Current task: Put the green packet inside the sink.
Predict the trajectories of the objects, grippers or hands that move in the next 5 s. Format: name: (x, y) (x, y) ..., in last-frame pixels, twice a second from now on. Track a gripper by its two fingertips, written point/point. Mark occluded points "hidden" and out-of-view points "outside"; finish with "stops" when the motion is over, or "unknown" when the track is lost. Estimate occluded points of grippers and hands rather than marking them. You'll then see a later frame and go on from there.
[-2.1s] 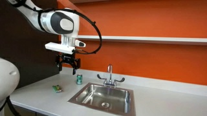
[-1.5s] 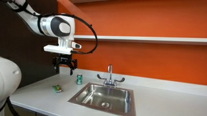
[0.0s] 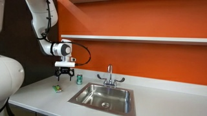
gripper: (70, 80)/(60, 81) (66, 82)/(55, 82) (60, 85)/(49, 85) (60, 86)/(48, 86) (60, 86)/(49, 86) (60, 86)/(49, 87) (61, 86)/(49, 87) (61, 86)/(50, 88) (61, 87)/(51, 88) stops

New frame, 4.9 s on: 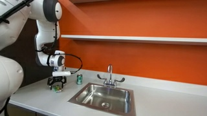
green snack packet: (57, 89) (57, 89) (59, 88) (59, 88) (59, 86) (60, 84) (60, 83) (65, 84) (71, 85) (75, 86) (76, 87)
gripper: (62, 87)/(52, 89) (62, 88)/(53, 90) (61, 88)/(57, 89) (61, 88)/(57, 89) (61, 86)/(57, 86) (62, 83)/(57, 84) (63, 83)/(58, 83) (68, 83)/(64, 83) (75, 85)/(70, 85) (79, 87)/(75, 86) (81, 87)/(76, 86)

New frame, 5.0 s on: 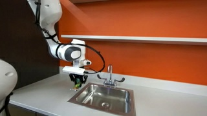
green snack packet: (76, 87) (78, 87) (80, 89) (83, 90) (86, 92) (90, 95) (92, 97) (94, 99) (94, 101) stops
gripper: (81, 87)/(76, 86) (81, 87)/(76, 86) (81, 88)/(76, 87) (86, 90)/(81, 89) (92, 92)/(87, 91) (94, 95)/(90, 94) (95, 98)/(91, 97) (96, 100)/(92, 99) (97, 102)/(93, 101) (97, 104)/(93, 103) (97, 104)/(93, 103)

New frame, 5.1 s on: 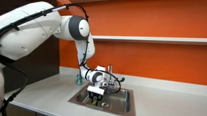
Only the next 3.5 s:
gripper: (97, 104)/(92, 103) (100, 103)/(91, 101) (101, 100)/(92, 98) (99, 96)/(90, 94) (96, 92)/(87, 90) (90, 91)/(80, 89) (82, 93)/(71, 91) (77, 95)/(65, 93)

